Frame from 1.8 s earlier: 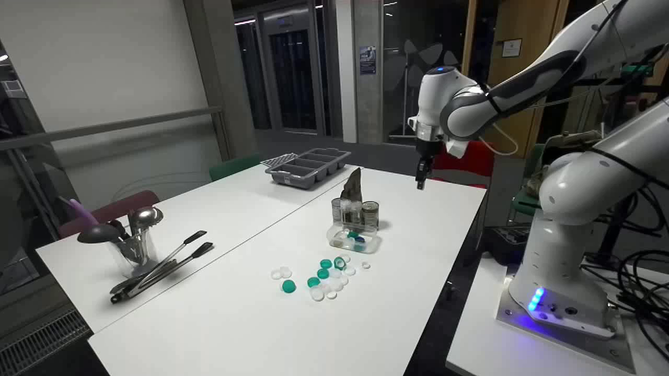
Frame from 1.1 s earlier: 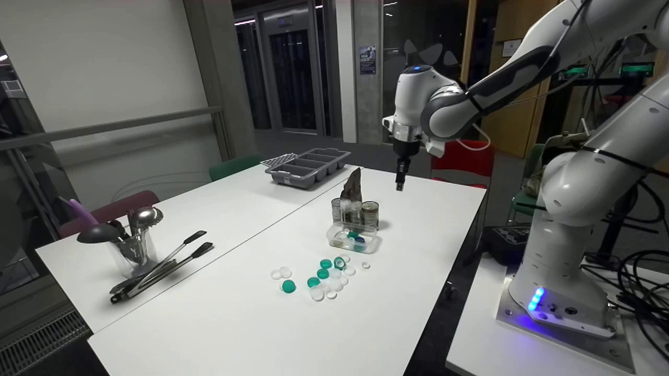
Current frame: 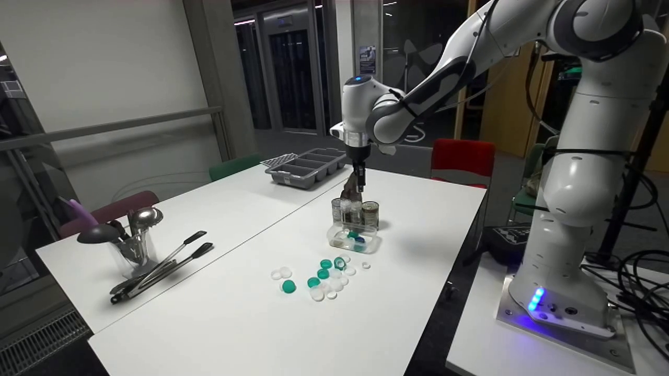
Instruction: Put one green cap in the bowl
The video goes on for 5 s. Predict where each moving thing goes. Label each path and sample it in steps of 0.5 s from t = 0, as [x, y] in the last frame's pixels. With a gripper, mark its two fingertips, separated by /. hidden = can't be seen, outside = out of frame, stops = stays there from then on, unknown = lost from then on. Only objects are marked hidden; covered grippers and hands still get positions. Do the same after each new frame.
gripper: [356, 174]/[359, 191] [356, 175]/[361, 191] [339, 186]/[348, 200] [317, 208]/[328, 219] [311, 220]/[321, 229] [309, 224]/[320, 233] [309, 230]/[320, 239] [305, 245]/[318, 255] [304, 252]/[317, 263] [306, 258]/[318, 270] [312, 254]/[323, 268]

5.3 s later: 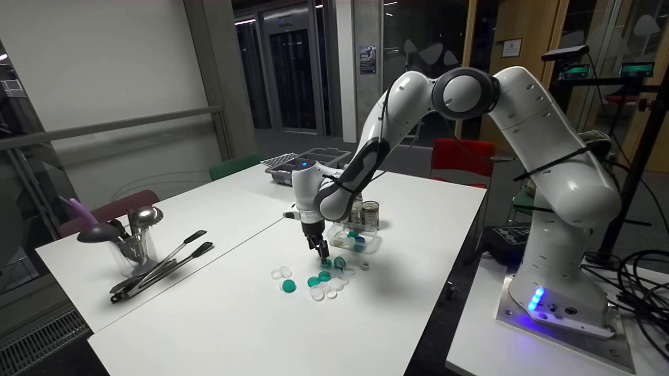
gripper: [313, 249]/[323, 263] [316, 244]/[326, 258] [320, 244]/[329, 258] [313, 252]/[322, 264] [314, 254]/[318, 259] [313, 252]/[319, 261] [309, 254]/[318, 268] [315, 252]/[324, 266] [322, 252]/[330, 266] [324, 253]/[331, 264] [327, 257]/[329, 260]

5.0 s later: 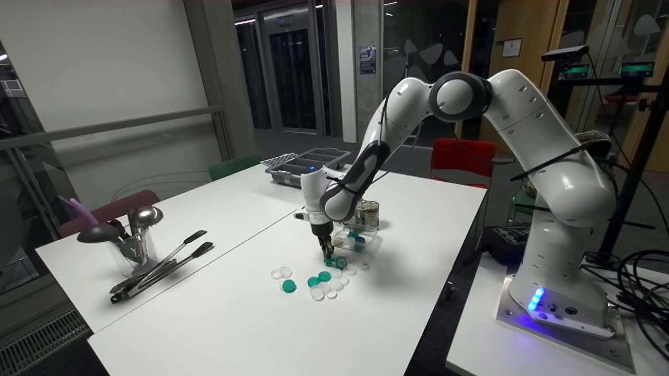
green bottle cap: [329, 262] [326, 262] [325, 258] [333, 253] [336, 244] [338, 235] [345, 233] [354, 238] [363, 243] [364, 243] hidden
gripper: [327, 257]/[329, 260] [327, 257]/[327, 257] [326, 252]/[326, 252] [334, 247]/[334, 248] [342, 239]/[342, 240] [343, 232]/[343, 232] [349, 225]/[348, 226] [358, 227]/[358, 227] [365, 227]/[361, 228] [367, 229]/[356, 233] [361, 262]/[354, 273]

